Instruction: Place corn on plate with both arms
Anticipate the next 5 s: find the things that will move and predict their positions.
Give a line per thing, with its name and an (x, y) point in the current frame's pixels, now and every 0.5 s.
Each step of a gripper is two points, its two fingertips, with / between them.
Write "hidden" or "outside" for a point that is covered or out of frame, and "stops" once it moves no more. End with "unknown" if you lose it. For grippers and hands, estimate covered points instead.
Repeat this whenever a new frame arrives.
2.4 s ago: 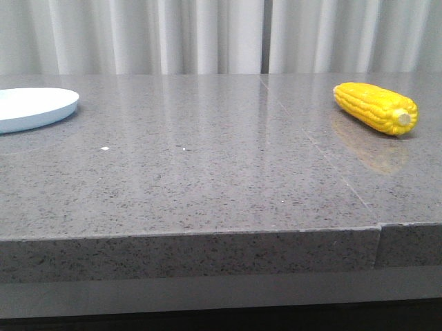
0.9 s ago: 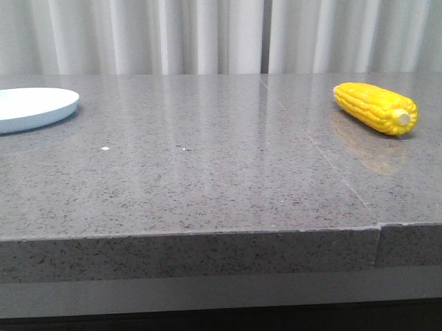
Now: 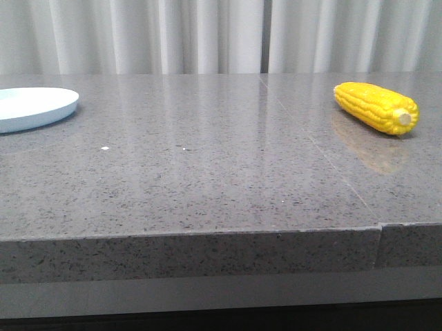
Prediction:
light blue plate: (10, 110) (10, 110) (10, 110) (10, 110) (10, 110) (10, 110) (13, 104) (51, 47) (165, 61) (188, 113) (194, 122)
robot's left gripper: outside outside outside outside outside outside outside outside (98, 30)/(98, 30) (129, 84)/(130, 84) (115, 89)/(145, 82)

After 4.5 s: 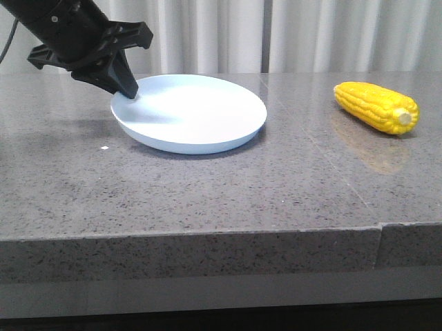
light blue plate: (189, 114) (194, 122) (195, 126) stops
yellow corn cob: (376, 108) (376, 108) (376, 108) (376, 108) (376, 108) (376, 108) (376, 108) (377, 108) (344, 96) (290, 76) (236, 57)
robot's left gripper: (129, 84)/(130, 84) (115, 89)/(145, 82) (83, 6)/(119, 5) outside outside outside stops
robot's right gripper: outside outside outside outside outside outside (403, 56)/outside (349, 96)/(393, 96) (356, 106)/(386, 106) (324, 6)/(357, 8) (211, 32)/(246, 35)

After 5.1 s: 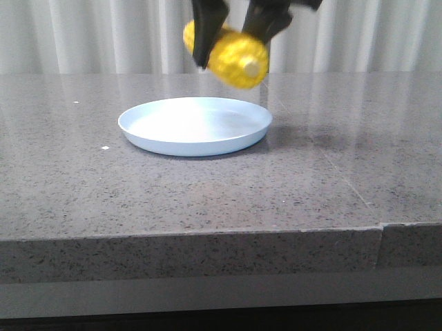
yellow corn cob: (227, 53) (206, 99) (200, 110) stops
robot's right gripper: (203, 53)/(238, 57) (184, 108)/(221, 114) (190, 45)/(238, 51) outside outside outside outside stops

